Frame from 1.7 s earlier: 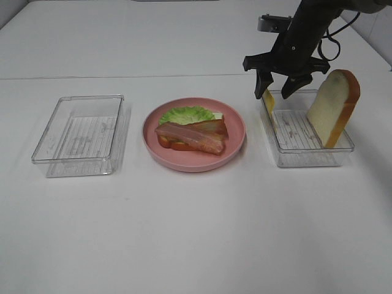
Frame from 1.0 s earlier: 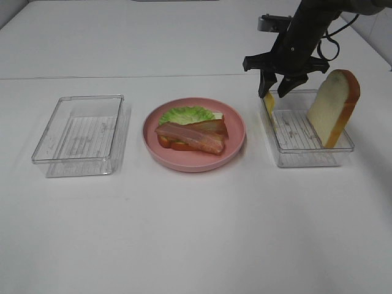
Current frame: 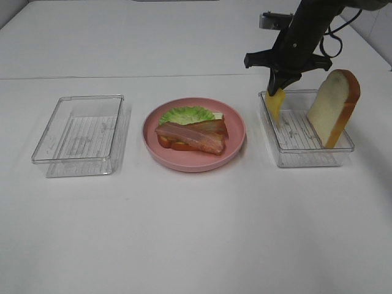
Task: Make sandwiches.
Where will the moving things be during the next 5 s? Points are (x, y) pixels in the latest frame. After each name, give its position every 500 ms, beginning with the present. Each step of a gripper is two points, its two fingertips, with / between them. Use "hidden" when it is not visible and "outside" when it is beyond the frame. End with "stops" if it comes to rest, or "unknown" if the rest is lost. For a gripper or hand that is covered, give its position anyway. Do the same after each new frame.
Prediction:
yellow cheese slice: (275, 106) (221, 112) (167, 117) (181, 124) (190, 127) stops
white bread slice: (334, 108) (334, 108) (334, 108) (334, 108) (334, 108) (334, 108) (334, 108) (334, 108) (334, 108) (331, 107) (286, 77)
black robot gripper: (271, 96)/(274, 94) (218, 100)/(222, 99) (166, 104)/(169, 104) (185, 114)/(188, 112) (185, 112)/(213, 114) (216, 83)/(258, 86) (273, 38)/(317, 38) (321, 51)/(368, 55) (334, 74)/(372, 76) (329, 96)/(353, 91) (290, 66)/(311, 63)

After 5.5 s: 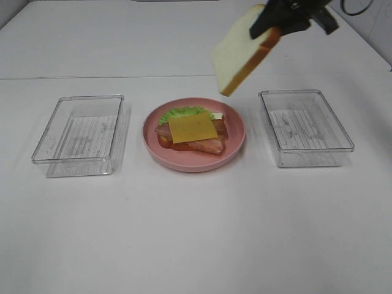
white bread slice: (245, 50) (180, 87) (177, 108) (184, 118) (189, 122) stops
black robot gripper: (252, 38)/(273, 37) (187, 75)/(205, 77) (184, 96)/(202, 98) (189, 104)/(216, 115) (217, 102)/(253, 110) (243, 96)/(282, 97) outside outside outside outside outside

